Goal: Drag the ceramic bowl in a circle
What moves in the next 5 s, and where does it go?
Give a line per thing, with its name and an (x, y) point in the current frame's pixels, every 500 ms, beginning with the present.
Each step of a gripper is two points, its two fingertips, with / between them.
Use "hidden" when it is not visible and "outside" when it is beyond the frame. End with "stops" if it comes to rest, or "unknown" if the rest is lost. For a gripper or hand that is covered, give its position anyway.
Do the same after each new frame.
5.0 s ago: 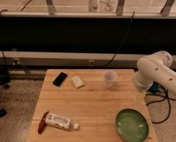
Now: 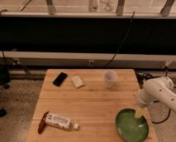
green ceramic bowl: (132, 126) (132, 126) (132, 125) (133, 125) (133, 124) (133, 124) (133, 124) (133, 123) stops
robot's right gripper: (136, 117)/(131, 98) (135, 117)/(131, 98) (135, 118)/(130, 99) (134, 118)/(130, 99) (134, 118)/(130, 99) (133, 118)/(129, 99) (133, 118)/(129, 99) (133, 118)/(129, 99) (132, 118)/(129, 99) (131, 114)/(129, 103) (130, 109)/(130, 108)

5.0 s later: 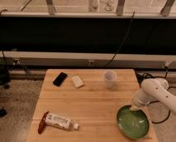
green ceramic bowl: (133, 122) (130, 121) (126, 120) (123, 118) (120, 117) (116, 116) (113, 114) (110, 113) (107, 112) (106, 114) (109, 121)
robot's right gripper: (130, 109)/(130, 108) (128, 108)/(128, 107) (125, 106)/(124, 105) (119, 104)/(119, 103) (115, 101)/(114, 100) (111, 96)/(110, 95) (107, 94)/(107, 93) (103, 93)/(102, 92) (99, 96)/(99, 95) (97, 102)/(97, 101) (102, 108)/(102, 107)

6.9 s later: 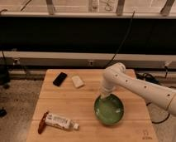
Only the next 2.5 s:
green ceramic bowl: (109, 110) (103, 117) (109, 123) (112, 119) (115, 114) (118, 110)
robot's right gripper: (98, 99)/(97, 98) (95, 104)/(94, 103) (102, 109)/(102, 108) (114, 107)/(113, 106) (117, 100)/(116, 99) (109, 98)/(108, 97)

